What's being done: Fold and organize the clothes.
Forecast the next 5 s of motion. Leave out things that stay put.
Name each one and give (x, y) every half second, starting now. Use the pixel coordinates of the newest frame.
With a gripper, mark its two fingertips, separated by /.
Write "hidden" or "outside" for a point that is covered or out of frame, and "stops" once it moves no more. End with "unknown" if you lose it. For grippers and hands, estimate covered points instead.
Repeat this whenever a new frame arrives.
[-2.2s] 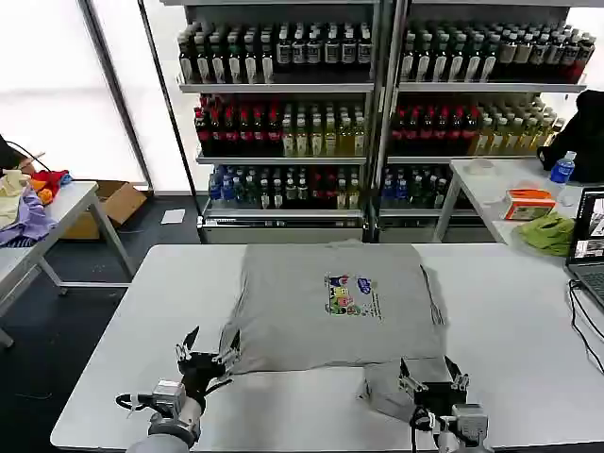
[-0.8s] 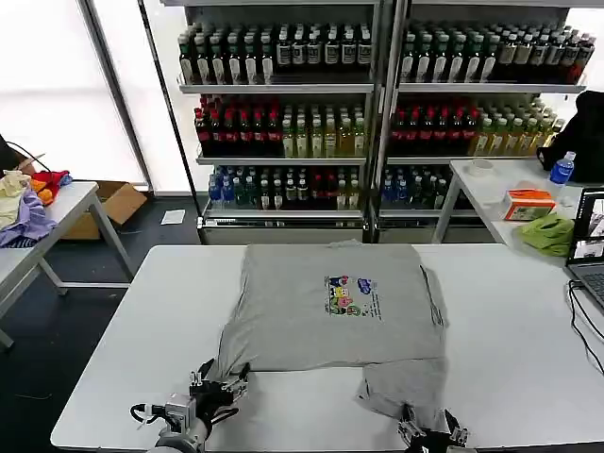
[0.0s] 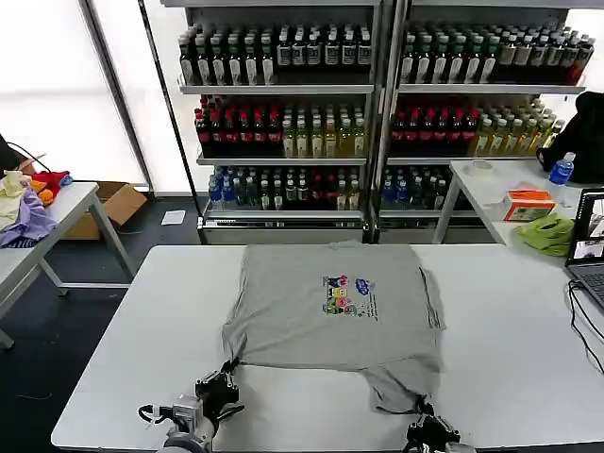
gray printed shirt: (340, 311) (339, 302) (337, 290) (336, 284) (336, 282) (336, 282) (336, 282) (336, 282) (336, 283) (336, 286) (337, 297)
robot's left gripper: (238, 366)/(238, 366) (239, 330)/(239, 330) (240, 296)/(240, 296) (243, 286)/(243, 286) (227, 286)/(254, 285) (223, 282)/(252, 280) (220, 296)/(249, 295) (221, 304)/(250, 305) (235, 309)/(235, 309) (235, 313)/(235, 313) (231, 315)/(231, 315)
robot's right gripper: (419, 395)/(419, 395) (422, 338)/(422, 338) (413, 290)/(413, 290) (398, 275)/(398, 275) (374, 266)/(403, 270) (382, 260)/(411, 268) (402, 291)/(433, 298) (413, 308)/(445, 313) (429, 321)/(429, 321) (430, 332)/(430, 332) (432, 329)/(432, 329)

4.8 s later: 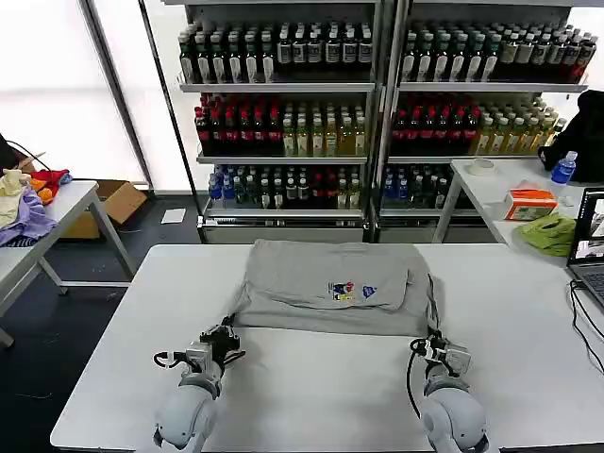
gray printed shirt: (337, 288) (336, 310) (345, 343) (346, 346) stops
robot's left gripper: (235, 314)/(235, 314) (223, 334)/(223, 334) (204, 383)/(241, 385) (206, 378)/(245, 380) (232, 322)/(267, 328) (248, 281)/(277, 287) (242, 271)/(269, 276) (239, 275)/(265, 281) (252, 282)/(253, 282) (247, 288)/(260, 291) (256, 293)/(256, 293)
robot's right gripper: (431, 331)/(431, 331) (446, 346)/(446, 346) (445, 377)/(487, 382) (456, 358)/(501, 365) (432, 285)/(470, 283) (412, 269)/(442, 261) (398, 260)/(425, 254) (386, 267)/(412, 264) (386, 273)/(412, 271) (390, 282)/(411, 280) (399, 285)/(399, 285)

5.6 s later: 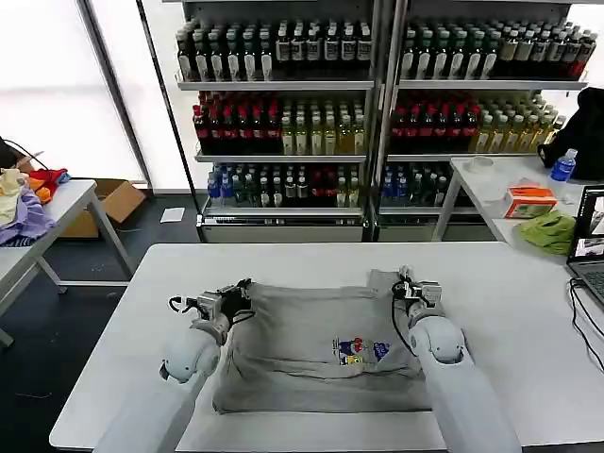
gray printed shirt: (345, 348) (347, 357) (349, 366) (351, 374) (351, 375) (351, 375) (351, 375) (338, 373) (275, 364) (220, 356) (240, 357)
robot's left gripper: (251, 280)/(251, 280) (254, 299)/(254, 299) (257, 331)/(257, 331) (243, 340)/(272, 351) (244, 330)/(276, 340) (241, 342)/(273, 348) (250, 358)/(250, 358) (245, 362)/(245, 362) (179, 341)/(179, 341) (96, 303)/(96, 303) (208, 325)/(208, 325)
robot's right gripper: (403, 271)/(403, 271) (422, 282)/(422, 282) (449, 331)/(449, 331) (437, 356)/(468, 358) (436, 351)/(473, 355) (446, 312)/(487, 317) (451, 299)/(493, 303) (453, 288)/(496, 292) (450, 277)/(492, 280) (451, 272)/(494, 277) (466, 282)/(509, 288)

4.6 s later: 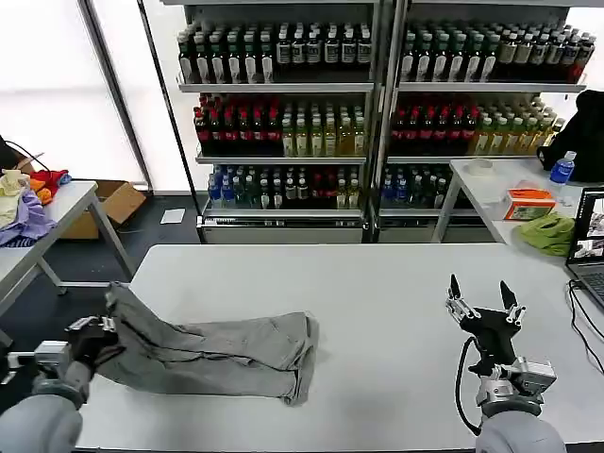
gray printed shirt: (210, 354) (241, 357) (248, 358) (249, 359) (249, 359) (249, 359) (246, 358) (232, 356) (218, 354) (177, 344) (128, 332)
robot's left gripper: (110, 303)/(110, 303) (227, 327)/(227, 327) (285, 332)/(285, 332) (289, 332)/(320, 339) (265, 312)/(295, 311) (198, 321)/(230, 319) (191, 338)/(223, 336) (212, 350)/(212, 350) (201, 344)/(201, 344) (68, 313)/(68, 313) (123, 305)/(123, 305)
robot's right gripper: (454, 274)/(497, 279) (467, 285)/(511, 292) (470, 295)/(513, 303) (467, 301)/(510, 309) (452, 295)/(493, 301) (431, 286)/(471, 290) (427, 287)/(466, 291) (427, 288)/(466, 292) (422, 283)/(461, 286) (413, 280)/(451, 282) (423, 285)/(461, 289)

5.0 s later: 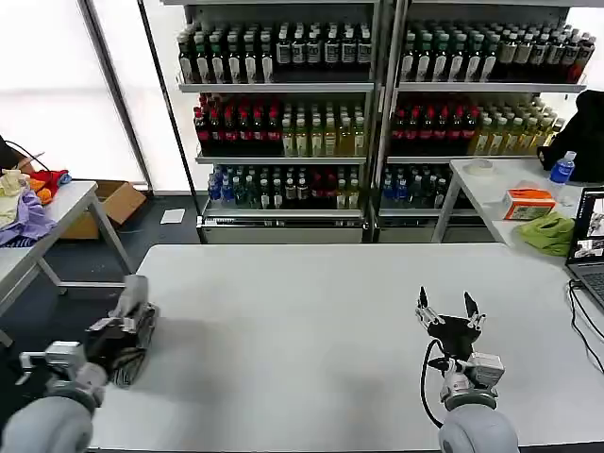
gray printed shirt: (128, 332) (212, 331) (259, 336) (280, 343) (280, 343) (280, 343) (295, 340) (320, 335) (345, 330) (351, 330) (351, 330)
robot's left gripper: (123, 305)/(123, 305) (250, 311)/(250, 311) (282, 303)/(313, 306) (279, 292)/(310, 293) (220, 293)/(253, 293) (186, 299)/(220, 297) (181, 305)/(215, 303) (180, 308)/(214, 305) (187, 311)/(220, 308) (190, 317)/(224, 314) (194, 322)/(227, 319)
robot's right gripper: (423, 285)/(461, 289) (421, 294)/(459, 299) (413, 303)/(450, 307) (395, 305)/(431, 309) (352, 323)/(384, 325) (325, 334)/(348, 335) (333, 341)/(333, 341) (351, 337)/(351, 337) (379, 322)/(409, 319) (377, 305)/(410, 300) (366, 342)/(398, 340)

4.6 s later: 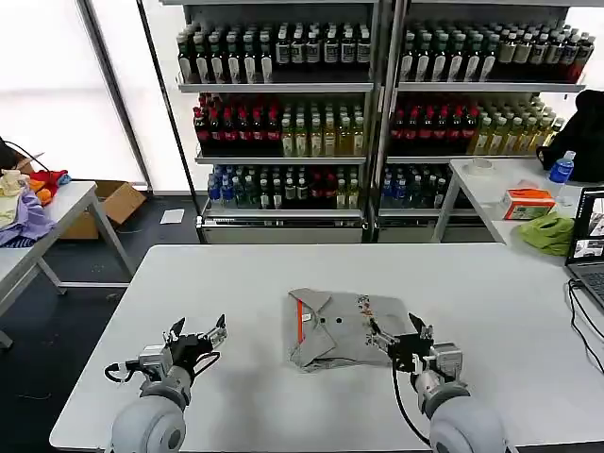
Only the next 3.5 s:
robot's left gripper: (190, 318)/(224, 314) (193, 322)/(226, 319) (187, 317)/(221, 314) (180, 305)/(215, 301) (178, 300)/(214, 297) (177, 295)/(213, 292) stops
robot's right gripper: (373, 313)/(406, 308) (364, 345)/(396, 345) (368, 356)/(399, 358) (431, 304)/(469, 303) (475, 296)/(517, 300) (483, 296)/(526, 300) stops

